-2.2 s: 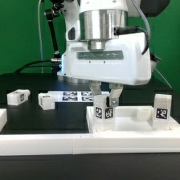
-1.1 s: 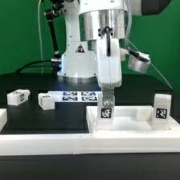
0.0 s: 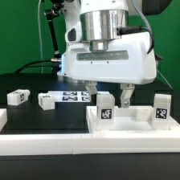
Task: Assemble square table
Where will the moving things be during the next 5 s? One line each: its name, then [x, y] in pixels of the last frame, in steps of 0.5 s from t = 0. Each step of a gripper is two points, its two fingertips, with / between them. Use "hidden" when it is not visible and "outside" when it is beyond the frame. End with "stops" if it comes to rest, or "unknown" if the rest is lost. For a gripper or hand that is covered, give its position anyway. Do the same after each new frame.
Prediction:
gripper: [97, 103]/[121, 107] [93, 104]/[125, 106] [89, 105]/[124, 105] [90, 106]/[117, 104] [96, 105]/[111, 105] [97, 104]/[111, 105] [99, 103]/[109, 105] [104, 103]/[110, 106] [102, 102]/[111, 107] [96, 102]/[120, 108] [90, 103]/[121, 106]

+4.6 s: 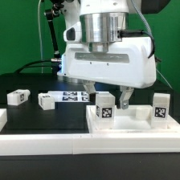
white table leg with tags: [105, 114] [105, 114] [105, 114] [105, 114] [103, 114] [102, 114] [100, 114] [99, 114] stops
white table leg with tags: [160, 113] [160, 113] [160, 113] [160, 113] [160, 113] [159, 114] [158, 114] [156, 114] stops
gripper: [94, 102]/[121, 107] [89, 104]/[121, 105] [89, 104]/[123, 104] [92, 105]/[118, 104] [97, 105]/[112, 105] [94, 104]/[108, 106] [91, 104]/[108, 106] [89, 87]/[116, 90] [90, 86]/[116, 89] [95, 86]/[118, 90] [101, 87]/[114, 93]

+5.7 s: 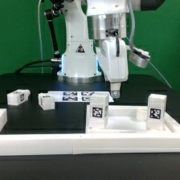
white square tabletop: [124, 124] [124, 124] [124, 124] [123, 123] [121, 122] [118, 121] [115, 119] [112, 117] [108, 114] [108, 113] [107, 111]
white table leg with tags: [99, 114] [99, 114] [99, 114] [99, 112] [100, 113] [102, 113] [105, 113] [117, 111] [129, 108] [133, 104] [136, 99]
white table leg with tags: [156, 114] [156, 114] [156, 114] [155, 113] [154, 111] [152, 110] [150, 107] [145, 102] [139, 96] [128, 93] [117, 90]
gripper: [110, 88]/[114, 96] [113, 97]/[118, 106] [113, 104]/[119, 114] [115, 107]/[117, 111] [114, 108]/[115, 110] [106, 107]/[107, 109] [96, 107]/[97, 108] [81, 107]/[83, 108] [77, 108]/[80, 108] [80, 111]/[83, 111] [78, 111]/[81, 111]

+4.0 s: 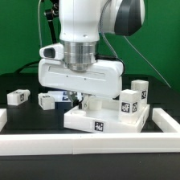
white square tabletop: [108, 114] [108, 113] [107, 111] [104, 110] [98, 109] [106, 111] [103, 110] [108, 112] [118, 116] [124, 118] [125, 120]
white table leg with tags: [129, 108] [133, 104] [136, 99] [136, 95] [129, 93] [135, 93] [131, 93] hidden hidden hidden hidden
white table leg with tags: [139, 96] [128, 93] [117, 90] [104, 88] [91, 87] hidden hidden [82, 93] [90, 94] [96, 96] [96, 97]
gripper: [77, 108]/[80, 108] [80, 111]/[83, 111] [78, 111]/[81, 111] [83, 113]/[85, 112] [80, 113]/[81, 112] [100, 117]/[101, 116] [100, 117]/[101, 116] [115, 119]/[115, 118] [116, 121]/[116, 120] [138, 126]/[137, 124] [135, 129]/[133, 122]

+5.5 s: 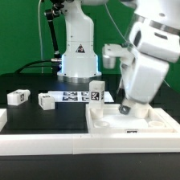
gripper: [120, 106]/[117, 93] [93, 91]/[94, 80] [75, 92]/[89, 85] [62, 92]/[85, 90] [31, 84]/[57, 81] [25, 84]/[52, 81] [26, 88]/[52, 85] [32, 92]/[57, 89] [34, 95]/[58, 92] [32, 99]/[55, 94] [30, 102]/[53, 97]

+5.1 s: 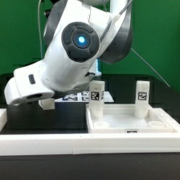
white table leg with tags: [46, 101] [46, 101] [46, 101] [46, 101] [42, 101] [42, 101] [40, 95] [38, 84] [37, 85] [38, 83] [39, 81]
gripper: [30, 102]/[53, 97] [28, 104]/[52, 101] [29, 103]/[52, 101] [31, 103]/[54, 101] [35, 103]/[49, 101] [36, 103]/[47, 101] [35, 92]/[46, 91] [35, 88]/[47, 87] [29, 85]/[41, 84] [37, 74]/[50, 74] [36, 74]/[49, 75]

